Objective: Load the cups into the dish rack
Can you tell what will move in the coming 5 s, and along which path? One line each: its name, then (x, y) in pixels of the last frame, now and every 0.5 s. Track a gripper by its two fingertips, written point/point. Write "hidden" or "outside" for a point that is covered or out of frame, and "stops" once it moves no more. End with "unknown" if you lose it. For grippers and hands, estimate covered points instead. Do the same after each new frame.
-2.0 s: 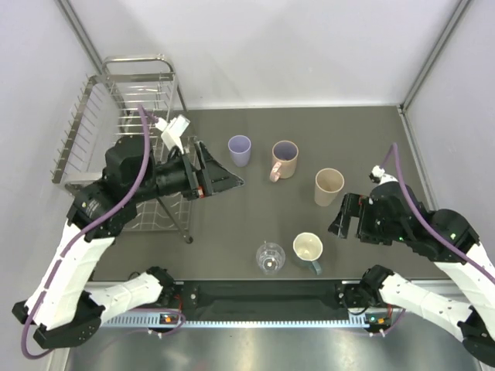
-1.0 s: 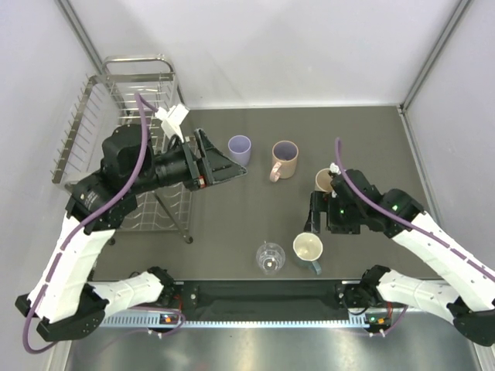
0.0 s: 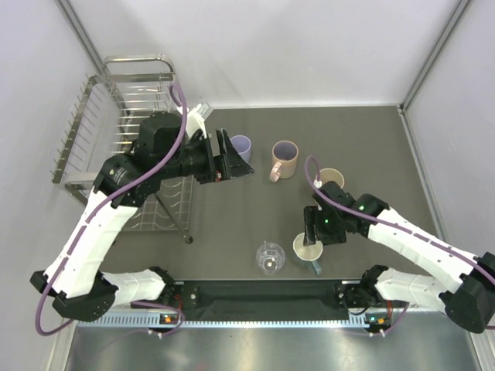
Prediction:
teal mug with cream interior: (307, 251) (306, 245) (305, 232) (300, 174) (295, 130) (281, 127) (273, 123) (252, 106) (186, 83) (126, 77) (114, 88)
robot's left gripper: (233, 175)/(253, 171) (237, 170)/(257, 165) (241, 168)/(260, 163) (260, 163)/(272, 154) (268, 161)/(275, 148) (272, 155)/(276, 141) (274, 147)/(274, 145) (253, 130)/(255, 127) (185, 103)/(189, 101) (125, 100)/(130, 98) (112, 110)/(117, 108)
robot's right gripper: (306, 243)/(323, 242) (308, 244)/(317, 244) (320, 241)/(320, 241) (315, 179)/(316, 179) (309, 132)/(309, 132) (291, 128)/(291, 128) (285, 127)/(285, 128) (282, 136)/(290, 138) (304, 193)/(321, 195) (310, 214)/(327, 214) (308, 218)/(325, 217)

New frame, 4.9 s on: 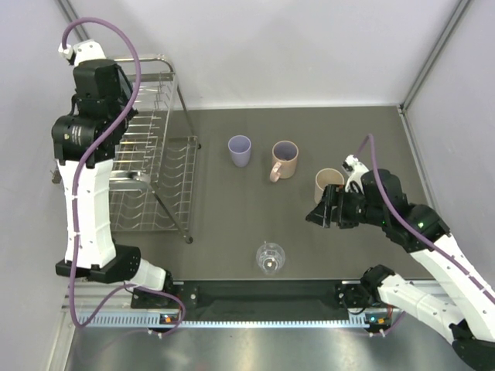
teal mug with cream interior: (113, 86) (121, 106) (122, 110) (122, 110) (122, 110) hidden (122, 110) stops
robot's left gripper: (111, 108)/(116, 106) (121, 128)/(126, 126) (126, 132)/(131, 130) (118, 134)/(136, 127) (111, 115)/(132, 103) (224, 122)/(241, 121) (247, 200)/(263, 205) (256, 236)/(271, 247) (251, 244)/(266, 251) (253, 248)/(266, 253) (252, 253)/(261, 256)
robot's right gripper: (308, 217)/(325, 217) (306, 219)/(323, 217) (303, 221)/(321, 219) (302, 221)/(320, 219) (304, 219)/(322, 216) (309, 213)/(328, 214) (319, 218)/(340, 224) (318, 219)/(343, 226) (317, 220)/(341, 228) (317, 221)/(341, 229) (318, 225)/(342, 236)

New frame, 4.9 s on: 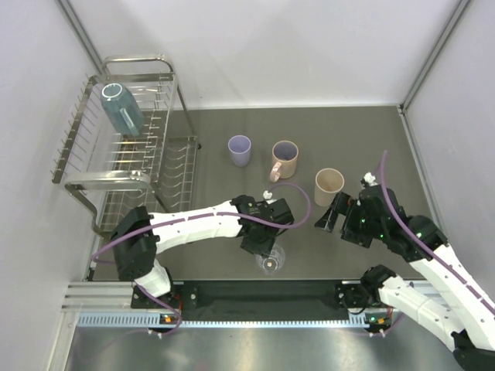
clear glass tumbler: (270, 257) (270, 254) (280, 214) (257, 171) (252, 153) (249, 145) (247, 145) (241, 147) (235, 132) (213, 138) (191, 142)
robot's left gripper: (252, 252)/(262, 256) (256, 256)/(257, 256) (264, 209)/(264, 209) (234, 167)/(235, 167) (230, 152)/(231, 152) (230, 151)/(231, 151) (230, 151)/(231, 151) (214, 153)/(234, 153) (188, 153)/(212, 150) (203, 142)/(229, 146) (183, 132)/(206, 142)
robot's right gripper: (317, 224)/(342, 235) (314, 233)/(337, 245) (308, 214)/(329, 233) (295, 174)/(297, 202) (281, 132)/(276, 161) (266, 131)/(260, 158) (253, 127)/(248, 150) (246, 131)/(243, 151) (234, 121)/(242, 132) (212, 134)/(225, 129) (184, 148)/(194, 138)

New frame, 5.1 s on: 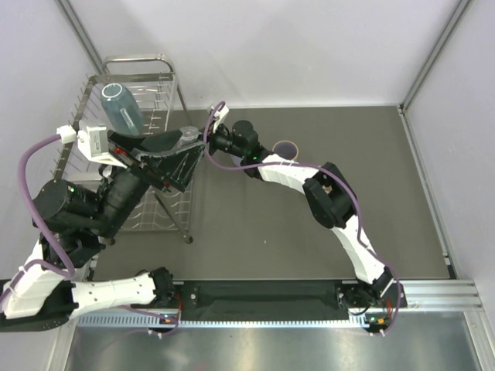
clear glass tumbler: (188, 140) hidden hidden hidden hidden hidden hidden (179, 151) stops
robot's left gripper: (183, 131)/(206, 142) (187, 132)/(210, 144) (178, 132)/(200, 143) (179, 133)/(201, 143) (179, 134)/(201, 143) (179, 123)/(200, 126) (233, 128)/(262, 129) (248, 135)/(272, 134) (244, 146)/(266, 144) (247, 147)/(267, 144) (244, 140)/(261, 134)
robot's right gripper: (182, 146)/(192, 136) (169, 149)/(178, 137) (168, 153)/(179, 142) (170, 154)/(181, 142) (169, 158)/(185, 143) (174, 153)/(192, 138) (264, 150)/(291, 150) (350, 189)/(378, 198) (354, 202)/(383, 210) (355, 208)/(383, 215) (359, 214)/(387, 221)

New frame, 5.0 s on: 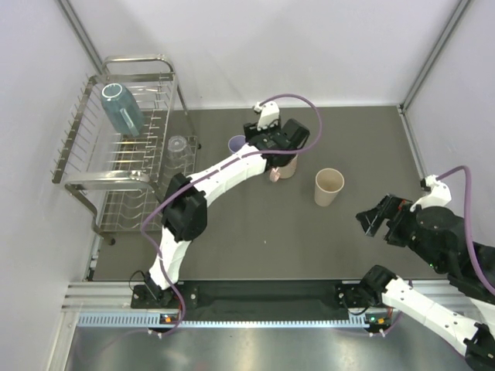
lavender plastic cup: (240, 151) (240, 151) (240, 151) (241, 152) (241, 153) hidden (248, 157) (254, 154) (263, 142) (269, 129) (267, 126)
robot's left gripper: (244, 140)/(261, 134) (240, 142)/(255, 135) (238, 146)/(252, 139) (240, 148)/(250, 143) (246, 146)/(246, 145) (267, 129)/(267, 128) (252, 146)/(253, 146) (248, 152)/(248, 152) (262, 139)/(262, 139) (263, 126)/(264, 126) (262, 125)/(263, 125)
robot's right gripper: (359, 214)/(387, 221) (360, 217)/(387, 224) (362, 219)/(389, 226) (362, 219)/(389, 226) (361, 219)/(389, 225) (353, 211)/(379, 220) (344, 202)/(355, 219) (314, 175)/(311, 195) (302, 137)/(294, 156) (292, 125)/(285, 146) (278, 109)/(270, 135)

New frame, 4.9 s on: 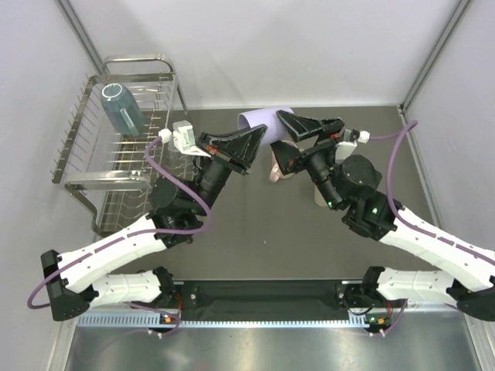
lavender plastic cup: (267, 126) (265, 125) (265, 137) (255, 149) (222, 170) (194, 175) hidden (175, 170) hidden hidden hidden
robot's left gripper: (262, 125)/(263, 125) (261, 125)/(262, 125) (241, 134)/(255, 141) (206, 130)/(222, 132) (202, 136)/(217, 141) (179, 138)/(190, 144) (182, 143)/(192, 150) (171, 147)/(181, 154) (184, 145)/(196, 152) (186, 147)/(197, 153) (190, 147)/(200, 152)
robot's right gripper: (279, 113)/(272, 137) (273, 115)/(267, 133) (272, 126)/(267, 143) (256, 143)/(267, 148) (215, 181)/(223, 165) (189, 180)/(190, 161) (174, 174)/(175, 156) (168, 174)/(171, 157) (169, 177)/(173, 161) (168, 181)/(172, 165) (173, 187)/(180, 166)

